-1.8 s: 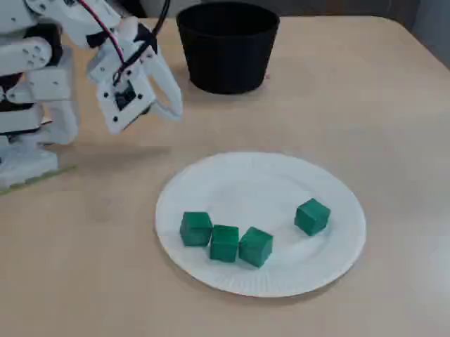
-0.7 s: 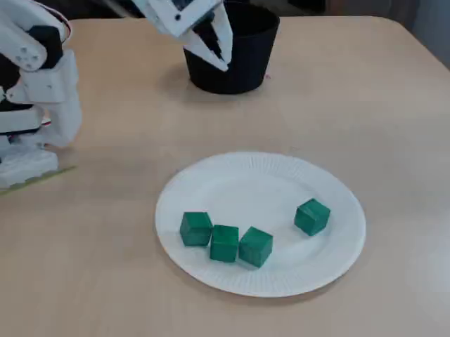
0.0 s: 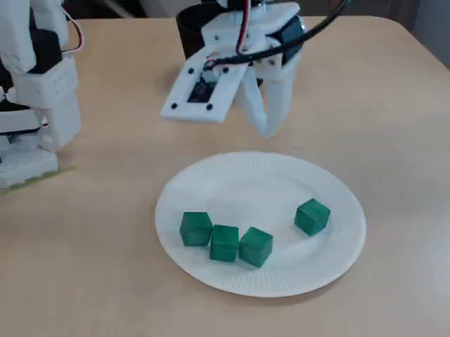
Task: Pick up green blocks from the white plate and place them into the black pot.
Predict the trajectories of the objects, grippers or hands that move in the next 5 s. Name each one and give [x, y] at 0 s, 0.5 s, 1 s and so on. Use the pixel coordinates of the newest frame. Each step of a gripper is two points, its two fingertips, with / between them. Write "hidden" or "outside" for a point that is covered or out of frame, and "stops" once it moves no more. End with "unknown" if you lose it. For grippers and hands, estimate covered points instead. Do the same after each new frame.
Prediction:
green block: [312, 216] [312, 216] [312, 216] [310, 216] [318, 206] hidden hidden [206, 0] hidden hidden hidden
gripper: [271, 135]/[271, 135] [273, 166]/[317, 181] [281, 189]/[324, 209] [281, 204]/[316, 225] [295, 209]/[309, 218] [383, 9]/outside outside outside [228, 9]/[237, 1] outside [230, 78]/[230, 78]

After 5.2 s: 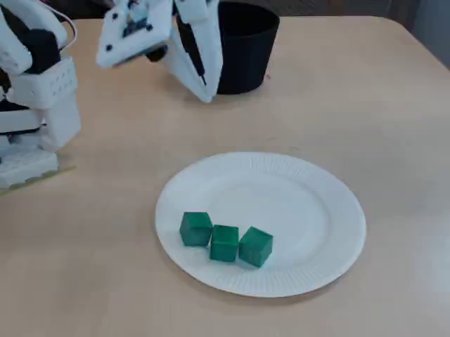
green block: [196, 229] [196, 229] [196, 229] [196, 229] [196, 229] [194, 228] [198, 225] [318, 32] hidden hidden hidden
gripper: [216, 101]/[216, 101] [160, 156]/[160, 156] [152, 182]/[157, 182] [151, 199]/[210, 202] [164, 210]/[212, 212] [160, 217]/[206, 220] [173, 220]/[192, 222] [312, 45]/[328, 35] outside [243, 6]/outside [236, 9]/outside

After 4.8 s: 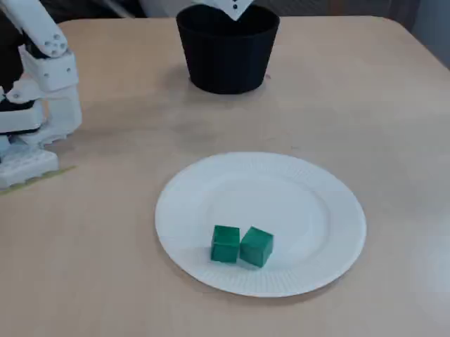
green block: [226, 244] [226, 244] [226, 244] [226, 244] [226, 244] [226, 244] [219, 236] [252, 227] hidden hidden [233, 4]
green block: [256, 246] [256, 246] [256, 246] [256, 246] [256, 246] [256, 246] [256, 246] [282, 248] [285, 247] stops
gripper: [236, 9]/outside [254, 18]/[254, 18] [201, 115]/[201, 115] [166, 170]/[166, 170] [185, 189]/[191, 233] [208, 214]/[225, 258] [203, 223]/[209, 239] [238, 217]/[249, 230] outside outside [227, 12]/[235, 2]

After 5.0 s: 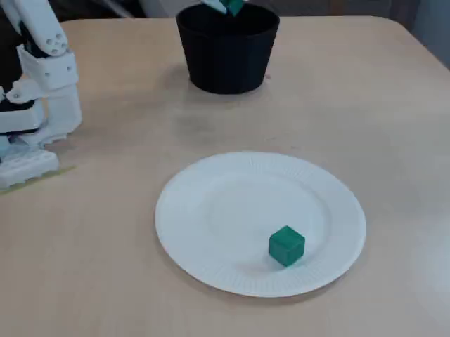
gripper: [227, 12]/[235, 2] [223, 13]/outside [274, 48]/[274, 48] [252, 166]/[264, 171] [258, 207]/[319, 243] [256, 223]/[302, 257] [257, 233]/[291, 259] [294, 243]/[311, 252] outside outside outside

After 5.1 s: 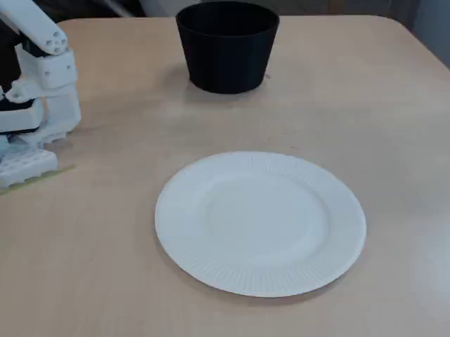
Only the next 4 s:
gripper: outside [218, 15]/[225, 3] [225, 17]/outside outside [182, 62]/[182, 62] [179, 117]/[179, 117] stops

